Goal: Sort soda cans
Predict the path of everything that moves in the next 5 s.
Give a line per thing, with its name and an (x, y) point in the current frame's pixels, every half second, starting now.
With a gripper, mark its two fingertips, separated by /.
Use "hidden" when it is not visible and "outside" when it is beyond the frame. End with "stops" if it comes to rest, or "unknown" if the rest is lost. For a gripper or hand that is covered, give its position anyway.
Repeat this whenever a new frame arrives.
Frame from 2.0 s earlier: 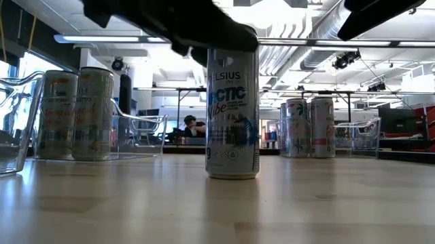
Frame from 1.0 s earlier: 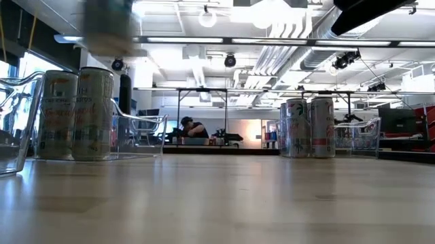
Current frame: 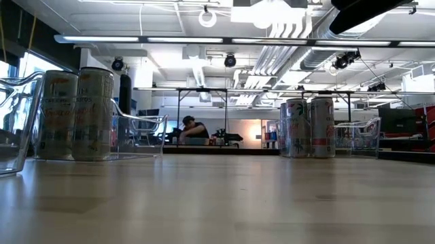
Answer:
Celsius Tropical Vibe can, white and orange: hidden hidden hidden hidden hidden hidden hidden (427, 98) (309, 106) (284, 106) (271, 97)
robot's right gripper: (335, 6)/(333, 31) (327, 10)/(328, 33) (327, 10)/(327, 33) outside/(383, 1) outside outside outside outside (279, 82)/(292, 94) (272, 82)/(288, 94) (252, 73)/(270, 91)

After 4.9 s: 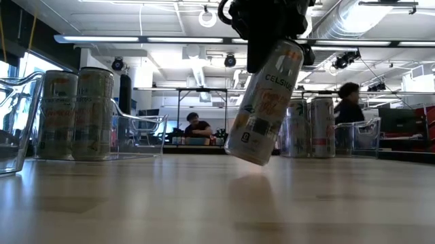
Celsius Tropical Vibe can, white and orange: (266, 102) (284, 86) (280, 102) (269, 106) (258, 110) (251, 113) (251, 113) (248, 112) (241, 111) stops
robot's left gripper: outside outside outside outside outside outside (203, 14)/(201, 1) (219, 64)/(224, 66) (200, 40)/(205, 44) (101, 62)/(79, 55) (71, 78)/(56, 78)
robot's right gripper: (252, 73)/(270, 91) (268, 64)/(282, 75) (264, 77)/(279, 85) (248, 82)/(263, 93) (232, 78)/(249, 90) (229, 18)/(243, 28) (303, 103)/(308, 100) (259, 125)/(268, 130) (323, 137)/(320, 145) (328, 113)/(327, 118) (323, 109)/(320, 113)

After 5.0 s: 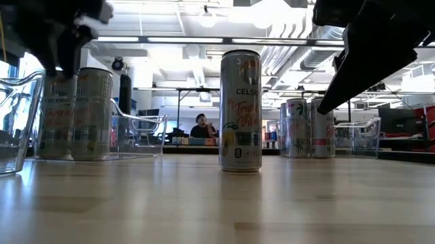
Celsius Tropical Vibe can, white and orange: (241, 111) (241, 111) (241, 111) (241, 111) (241, 111) (241, 111) (241, 111) (239, 111) (236, 112) (223, 106) (171, 76)
Celsius Tropical Vibe can, white and orange: (58, 115) (62, 114) (63, 114) (55, 113) (45, 112) stops
Celsius Tropical Vibe can, white and orange: (93, 114) (97, 114) (102, 114) (96, 113) (83, 111) stops
robot's left gripper: (71, 78)/(56, 78) (66, 109)/(55, 114) (74, 115)/(67, 116) (72, 110)/(64, 109) (67, 49)/(45, 22) outside (261, 3)/outside (248, 46)/(264, 36) (243, 72)/(259, 67) (236, 81)/(250, 77) (222, 47)/(224, 43)
robot's right gripper: (323, 109)/(320, 113) (319, 107)/(317, 110) (318, 106)/(316, 110) (318, 107)/(316, 110) (317, 106)/(315, 109) (315, 106)/(314, 108) (308, 102)/(310, 104) (308, 100)/(310, 102) stops

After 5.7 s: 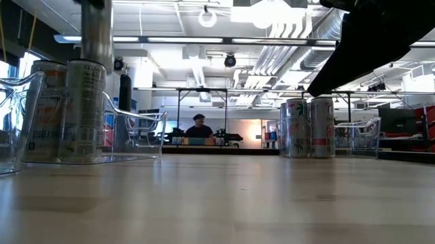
Celsius Tropical Vibe can, white and orange: (44, 112) (40, 112) (35, 111) stops
Celsius Tropical Vibe can, white and orange: (83, 111) (79, 111) (76, 112) stops
Celsius Tropical Vibe can, white and orange: hidden hidden hidden hidden hidden hidden hidden hidden hidden (367, 56) (273, 65)
clear plastic bin: (94, 129) (89, 129) (84, 129) stops
robot's left gripper: (108, 15)/(106, 6) (103, 75)/(98, 71) (91, 95)/(81, 91) (92, 81)/(83, 75) (150, 33)/(148, 19) (207, 14)/(201, 2) (217, 37)/(208, 26) (216, 37)/(208, 27) (214, 43)/(205, 34) (230, 48)/(228, 48) (254, 57)/(255, 70)
robot's right gripper: (309, 93)/(312, 95) (310, 93)/(312, 95) (308, 91)/(310, 94) (308, 91)/(310, 94) (360, 46)/(338, 72) outside outside outside outside (422, 29)/(416, 51) (269, 49)/(282, 66)

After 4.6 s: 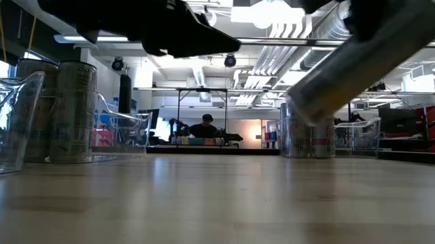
Celsius Tropical Vibe can, white and orange: (367, 56) (269, 65) (252, 64) (244, 51) (221, 3) hidden hidden hidden (196, 9) (223, 40) (256, 85)
robot's left gripper: (239, 45)/(238, 47) (255, 58)/(257, 74) (247, 71)/(253, 91) (243, 84)/(247, 94) (220, 1)/outside outside outside outside (221, 6)/outside (219, 46)/(213, 29) (226, 60)/(226, 37)
robot's right gripper: (375, 39)/(377, 57) (266, 51)/(278, 68) (253, 46)/(266, 63) (253, 35)/(266, 59) outside outside outside outside outside outside/(222, 18) (238, 52)/(253, 61)

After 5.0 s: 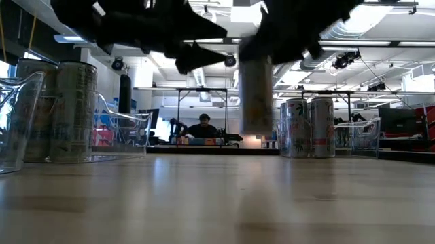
Celsius Tropical Vibe can, white and orange: (256, 85) (243, 67) (230, 48) (210, 24) (199, 10) (219, 34) (232, 77) (227, 110) stops
robot's left gripper: (226, 60)/(226, 37) (238, 68)/(254, 65) (240, 59)/(255, 60) (231, 30)/(234, 19) (230, 13)/outside (229, 28)/(222, 15) (219, 45)/(216, 41) (216, 47)/(214, 41) (214, 47)/(216, 35) (227, 50)/(225, 32) (245, 69)/(249, 57)
robot's right gripper: (238, 52)/(253, 61) (248, 56)/(265, 65) (224, 18)/(239, 34) outside/(229, 18) outside outside (220, 30)/(227, 42) (213, 61)/(223, 68) (215, 41)/(227, 54) outside outside/(286, 0)

